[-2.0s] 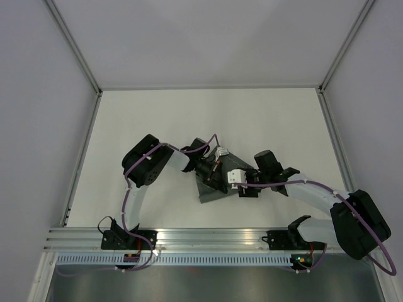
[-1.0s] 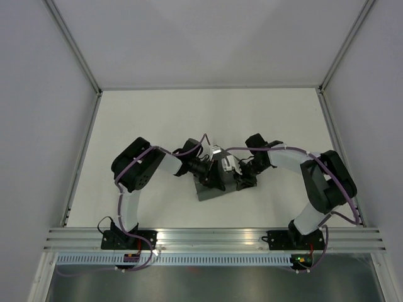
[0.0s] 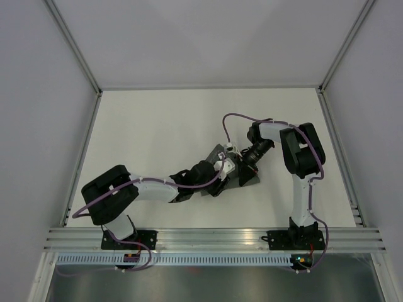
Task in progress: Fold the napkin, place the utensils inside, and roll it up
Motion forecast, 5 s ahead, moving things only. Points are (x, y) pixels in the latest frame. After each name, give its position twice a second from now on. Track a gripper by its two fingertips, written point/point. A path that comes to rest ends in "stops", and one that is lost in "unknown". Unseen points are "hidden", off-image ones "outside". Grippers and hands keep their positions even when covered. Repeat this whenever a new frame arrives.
dark grey napkin: (227, 172) (227, 172) (228, 172) (233, 174) (234, 177) (231, 180) (229, 182) (228, 182) (231, 177) stops
robot's left gripper: (222, 180)/(227, 186) (222, 181)/(226, 189) (228, 185)/(228, 185) (233, 187)/(233, 187) (230, 189)/(230, 189) (229, 193)/(229, 193) (227, 196)/(227, 196) (221, 189)/(223, 189) (215, 173)/(219, 177) (225, 178)/(231, 189) (225, 176)/(230, 186)
robot's right gripper: (240, 185)/(239, 183) (240, 185)/(239, 184) (241, 186)/(241, 183) (241, 173)/(240, 164) (250, 183)/(249, 170) (244, 198)/(241, 182) (245, 196)/(244, 186) (241, 190)/(241, 188) (243, 185)/(242, 183) stops

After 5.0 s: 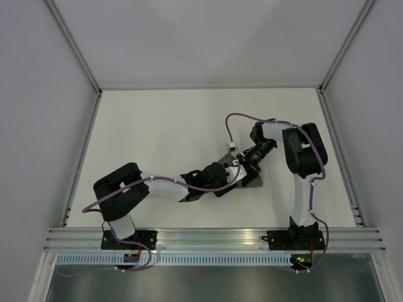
dark grey napkin: (231, 176) (232, 176) (232, 175) (231, 174) (228, 178) (226, 180) (225, 182) (225, 183) (224, 184) (224, 182) (224, 180)
robot's left gripper: (225, 177)/(230, 186) (228, 183)/(229, 186) (227, 181)/(228, 183) (229, 181)/(230, 182) (226, 185)/(227, 185) (224, 187)/(224, 187) (222, 189)/(223, 189) (221, 190)/(222, 190) (221, 191)/(222, 191) (217, 182)/(221, 183) (198, 167)/(204, 169)
robot's right gripper: (242, 185)/(242, 183) (244, 185)/(243, 180) (248, 171)/(249, 161) (246, 189)/(246, 174) (240, 190)/(239, 176) (238, 192)/(236, 177) (235, 191)/(233, 180) (234, 191)/(233, 177) (233, 189)/(231, 179) (233, 184)/(232, 179) (233, 182)/(232, 177)

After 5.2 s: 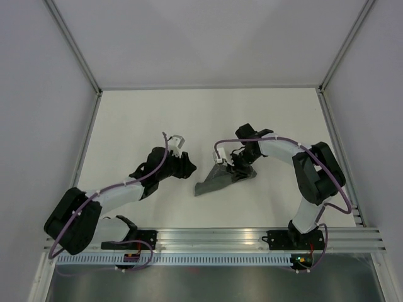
dark grey napkin: (224, 179) (224, 178) (224, 177) (224, 177) (225, 177) (226, 178) (226, 178) (227, 180) (225, 184) (223, 188) (222, 188)
robot's left gripper: (189, 164)/(196, 167) (207, 164)/(215, 172) (218, 174)/(224, 183) (222, 178)/(226, 186) (226, 180)/(227, 182) (227, 179)/(228, 181) (227, 178)/(228, 180) (228, 181)/(229, 182) (227, 185)/(228, 186) (226, 191)/(226, 191) (220, 184)/(223, 185)
robot's right gripper: (233, 181)/(232, 177) (232, 180)/(231, 177) (231, 180)/(230, 177) (231, 180)/(230, 177) (232, 182)/(231, 174) (242, 156)/(245, 146) (244, 178)/(245, 163) (238, 185)/(237, 169) (233, 195)/(231, 179) (230, 194)/(227, 183) (229, 190)/(228, 185)

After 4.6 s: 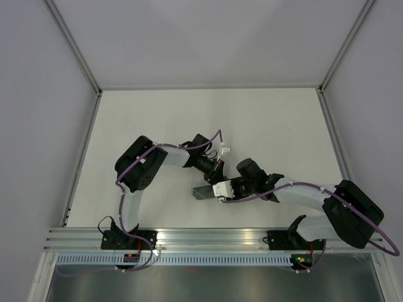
dark grey napkin: (222, 189) (222, 187) (219, 180) (215, 170) (211, 164) (209, 162) (208, 160) (207, 159) (207, 159) (207, 158) (204, 154)
robot's left gripper: (225, 190)/(226, 191) (218, 179)/(221, 180) (190, 146)/(195, 146) (185, 164)/(191, 163) (197, 165)/(203, 163) (198, 164)/(206, 160) (194, 163)/(202, 156) (194, 162)/(202, 155) (195, 160)/(205, 150) (199, 156)/(202, 153) (198, 149)/(202, 147)
robot's right gripper: (230, 193)/(228, 185) (229, 190)/(228, 185) (225, 186)/(225, 182) (215, 173)/(217, 170) (208, 168)/(210, 166) (206, 165)/(209, 164) (206, 164)/(208, 164) (206, 163)/(208, 163) (206, 163)/(208, 163) (205, 163)/(210, 161) (215, 153)/(223, 150)

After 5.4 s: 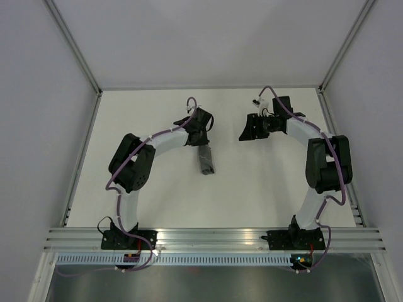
dark grey napkin: (203, 149) (204, 145) (206, 146) (206, 147) (205, 147) (205, 146) (205, 145) (196, 146) stops
robot's left gripper: (200, 143)/(204, 142) (201, 139)/(205, 139) (203, 140)/(207, 140) (201, 141)/(210, 141) (200, 143)/(210, 143) (201, 142)/(208, 142) (203, 141)/(207, 141) (192, 141)/(196, 142) stops
robot's right gripper: (240, 139)/(248, 138) (256, 136)/(264, 136) (257, 138)/(265, 138) (258, 139)/(265, 138) (258, 138)/(265, 138) (244, 141)/(249, 138) (236, 143)/(240, 141) (236, 141)/(240, 140) (238, 140)/(242, 138) stops

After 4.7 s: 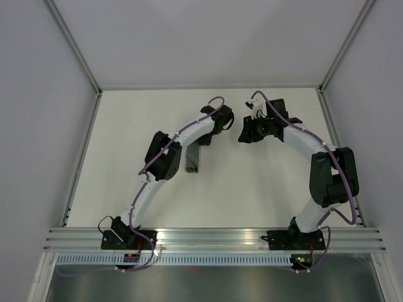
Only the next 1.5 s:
robot's left gripper: (189, 141)/(197, 144) (189, 140)/(198, 143) (188, 136)/(199, 138) (172, 129)/(187, 129)
robot's right gripper: (239, 140)/(243, 138) (239, 140)/(243, 138) (239, 139)/(243, 137) (253, 129)/(261, 127)

